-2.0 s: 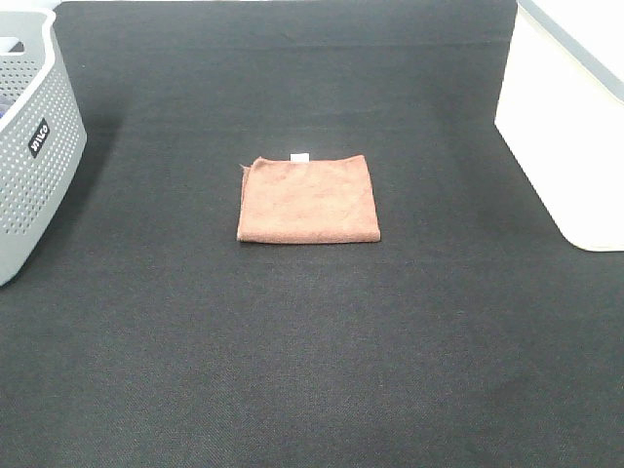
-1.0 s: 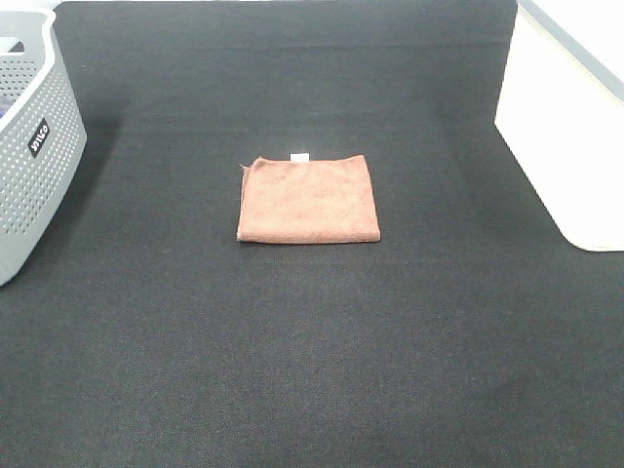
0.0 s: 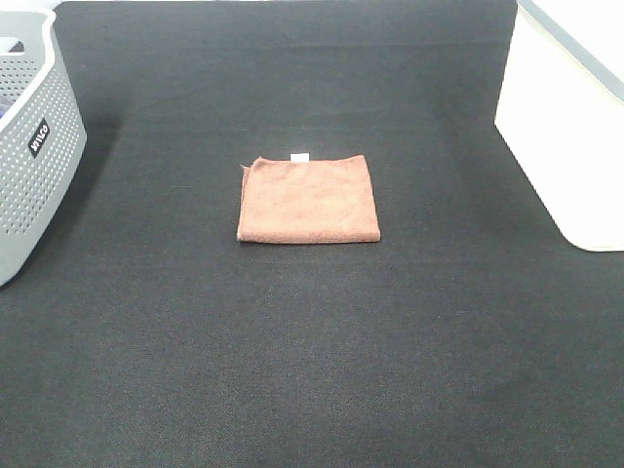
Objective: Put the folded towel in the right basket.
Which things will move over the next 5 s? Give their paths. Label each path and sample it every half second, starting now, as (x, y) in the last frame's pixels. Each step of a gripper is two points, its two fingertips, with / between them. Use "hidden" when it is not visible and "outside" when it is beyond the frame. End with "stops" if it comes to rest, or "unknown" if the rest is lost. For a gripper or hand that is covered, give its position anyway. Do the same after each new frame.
black robot gripper: outside outside outside outside outside outside outside (351, 153)/(410, 157) (349, 174)/(402, 183) (340, 187)/(387, 198) (342, 188)/(387, 197)

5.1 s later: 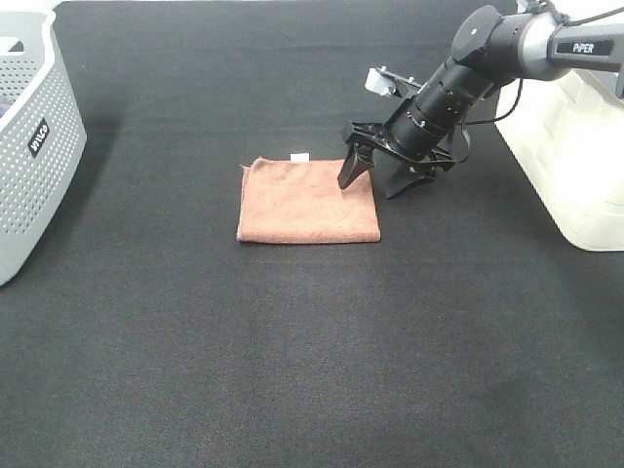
folded orange towel: (308, 200) (308, 200) (309, 197) (355, 135) (454, 49) (545, 21) (607, 27) (609, 42) hidden hidden hidden
black robot gripper: (342, 188)/(388, 197) (346, 193)/(359, 192) (351, 179)/(359, 177) (370, 93)/(377, 92) (428, 5)/(434, 3) outside outside outside outside outside outside

